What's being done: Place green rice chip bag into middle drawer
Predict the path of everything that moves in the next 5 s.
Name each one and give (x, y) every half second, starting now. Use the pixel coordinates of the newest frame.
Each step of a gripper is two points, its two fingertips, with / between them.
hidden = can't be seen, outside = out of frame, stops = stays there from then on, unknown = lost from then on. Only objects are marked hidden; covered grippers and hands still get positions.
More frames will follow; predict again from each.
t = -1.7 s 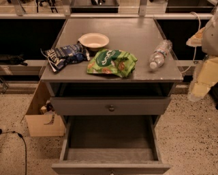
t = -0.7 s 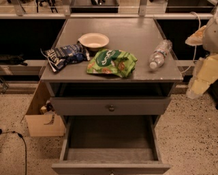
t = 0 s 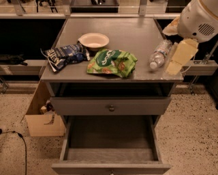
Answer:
robot gripper: (168, 78)/(163, 32) (141, 71)/(142, 28) (128, 68)/(133, 28) (121, 64)/(133, 28) (116, 56)/(136, 24) (110, 53)/(130, 24) (106, 56)/(126, 26) (109, 59)/(128, 29) (117, 61)/(135, 33) (118, 65)/(135, 38) (115, 68)/(130, 42)

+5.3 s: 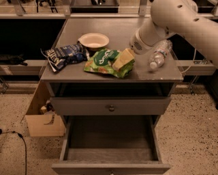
green rice chip bag: (110, 63) (111, 60) (113, 57) (113, 57) (122, 58) (136, 65) (152, 85) (156, 101) (150, 118) (137, 130) (129, 130)
robot gripper: (114, 68)/(125, 47) (115, 65)/(120, 55) (117, 62)/(119, 58) (118, 62)/(119, 59) (127, 63)/(128, 60) (141, 71)/(143, 68) (157, 92)/(159, 89) (163, 109)/(164, 105) (157, 125)/(158, 121) (144, 137)/(146, 133) (136, 137)/(138, 133)

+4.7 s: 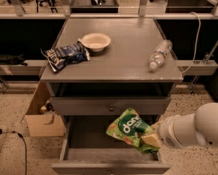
green rice chip bag: (133, 131) (128, 130) (126, 132) (128, 135) (128, 136) (126, 136) (124, 137) (123, 139) (118, 141) (116, 140) (115, 139)
robot gripper: (140, 138)/(142, 134) (135, 137)/(136, 133) (133, 139)/(135, 135) (134, 142)/(135, 138) (133, 142)/(134, 138) (130, 141)/(132, 137) (129, 141)/(130, 138) (127, 143)/(128, 140) (122, 143)/(123, 140) (120, 142)/(121, 139) (118, 142)/(120, 139)

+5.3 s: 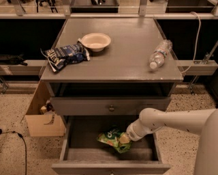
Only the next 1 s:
green rice chip bag: (115, 139) (116, 141) (120, 146)
robot gripper: (118, 142)/(120, 139) (117, 144)/(120, 136) (113, 149)/(122, 132)

